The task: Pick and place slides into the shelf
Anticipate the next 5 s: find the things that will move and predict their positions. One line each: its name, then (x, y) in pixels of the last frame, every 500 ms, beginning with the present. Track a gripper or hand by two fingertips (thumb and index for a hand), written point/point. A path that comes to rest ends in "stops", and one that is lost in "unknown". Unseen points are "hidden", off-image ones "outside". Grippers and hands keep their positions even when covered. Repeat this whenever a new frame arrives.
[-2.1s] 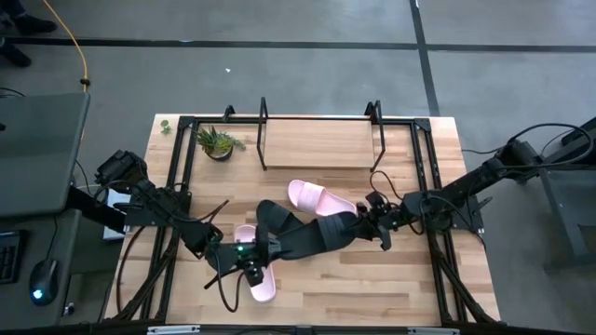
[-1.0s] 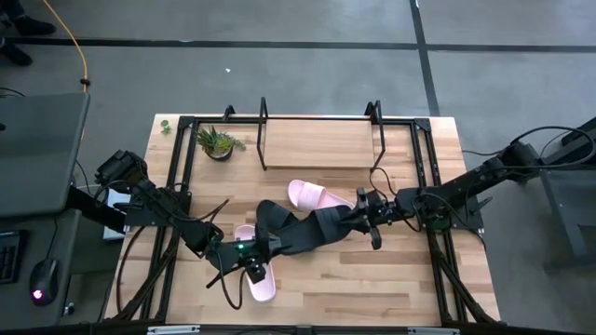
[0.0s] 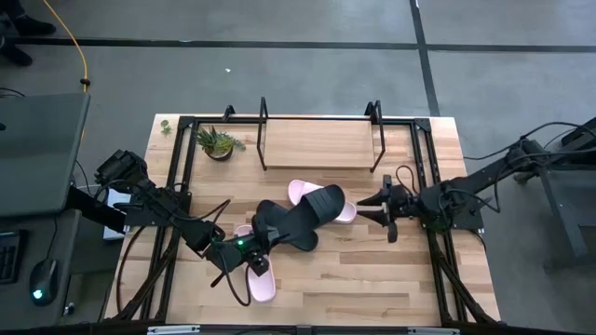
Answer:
robot's right gripper: (356, 213)/(356, 205) (347, 213)/(349, 204) (329, 214)/(332, 206) (318, 207)/(321, 200) (311, 195)/(314, 188) (306, 194)/(309, 187) (306, 196)/(309, 189) (308, 193)/(311, 186) (314, 192)/(316, 187) (317, 193)/(321, 183) (316, 192)/(321, 181)

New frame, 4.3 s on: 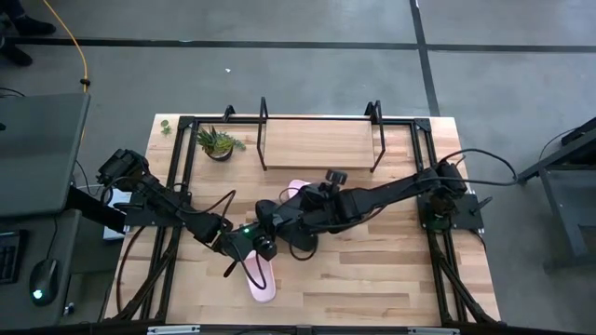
black slide sandal: (304, 204) (303, 203) (302, 203) (301, 202) (309, 198) (317, 193) (325, 189) (340, 186) (341, 169) (346, 153) (354, 140)
robot's left gripper: (291, 222)/(291, 224) (291, 222)/(291, 224) (291, 222)/(291, 224) (291, 220)/(291, 223) (289, 218)/(290, 229) (275, 214)/(278, 227) (264, 209)/(266, 221) (271, 194)/(272, 206) (272, 193)/(273, 203) stops
robot's right gripper: (319, 192)/(321, 186) (317, 193)/(321, 180) (318, 189)/(318, 188) (317, 185)/(317, 185) (325, 173)/(325, 173) (314, 172)/(314, 172) (328, 168)/(328, 168) (342, 167)/(342, 167) (341, 154)/(341, 154) (347, 136)/(347, 136) (356, 125)/(356, 125)

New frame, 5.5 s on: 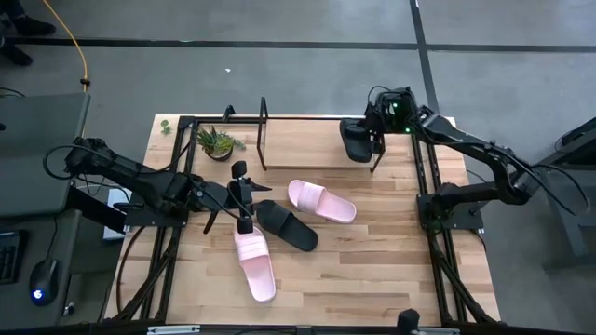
human hand: outside outside (418, 332)/(421, 324) (414, 332)/(417, 324) (410, 332)/(411, 324) (402, 332)/(404, 323) (392, 331)/(395, 321) (390, 331)/(394, 321) (394, 331)/(398, 321) (398, 331)/(401, 322) (392, 332)/(396, 326)
robot's right gripper: (357, 125)/(357, 125) (353, 124)/(353, 124) (359, 123)/(359, 123) (361, 125)/(361, 122) (359, 128)/(360, 122) (346, 130)/(347, 124) (340, 129)/(341, 124) (343, 127)/(344, 122) (341, 132)/(342, 126) (354, 133)/(355, 127) (347, 141)/(348, 135)

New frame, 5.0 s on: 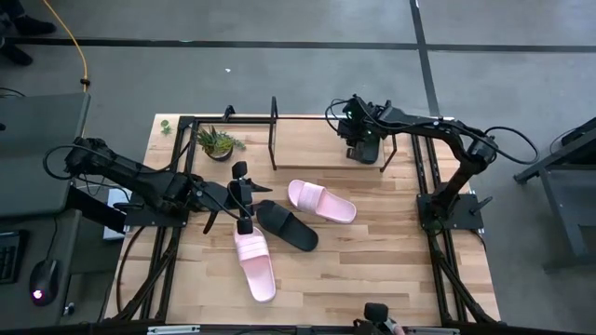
robot's left gripper: (272, 191)/(273, 200) (272, 191)/(273, 200) (272, 191)/(273, 200) (271, 191)/(272, 200) (265, 187)/(266, 196) (260, 185)/(261, 194) (260, 188)/(262, 196) (260, 194)/(261, 203) (256, 192)/(257, 201) (250, 205)/(248, 214) (239, 206)/(235, 215)
robot's right gripper: (347, 141)/(348, 135) (356, 148)/(357, 143) (350, 149)/(351, 144) (331, 161)/(331, 156) (314, 184)/(314, 178) (309, 216)/(307, 209) (304, 219)/(302, 212) (302, 215)/(302, 208) (301, 214)/(300, 207) (296, 212)/(295, 205) (290, 219)/(288, 213)

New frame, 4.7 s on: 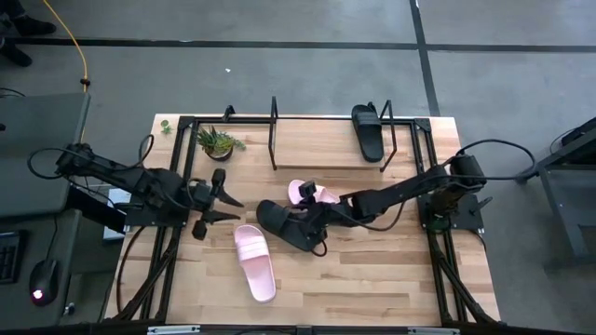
robot's right gripper: (293, 215)/(291, 208) (289, 220)/(286, 214) (285, 225)/(282, 218) (284, 223)/(281, 216) (281, 220)/(278, 213) (279, 220)/(276, 213) (276, 217)/(276, 215) (276, 216)/(276, 216) (274, 212)/(274, 212) (274, 209)/(274, 209) (280, 200)/(280, 200)

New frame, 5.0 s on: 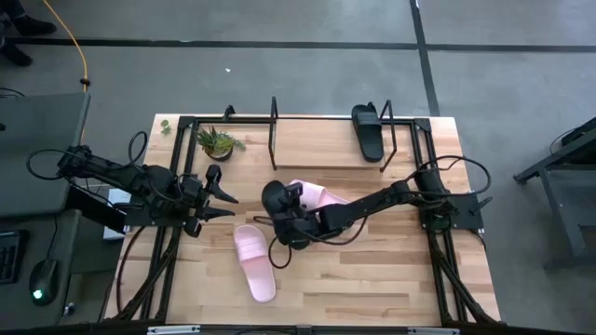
black slide sandal: (285, 215) (295, 207) (306, 197) (320, 178) (326, 160) (325, 156) (332, 146) (337, 142) (338, 139) (340, 136) (341, 134)
robot's right gripper: (280, 200)/(280, 200) (285, 193)/(285, 193) (304, 178)/(304, 178) (322, 159)/(322, 159) (327, 141)/(327, 141) (326, 136)/(326, 136) (337, 129)/(337, 129) (340, 125)/(340, 125) (344, 120)/(344, 120) stops

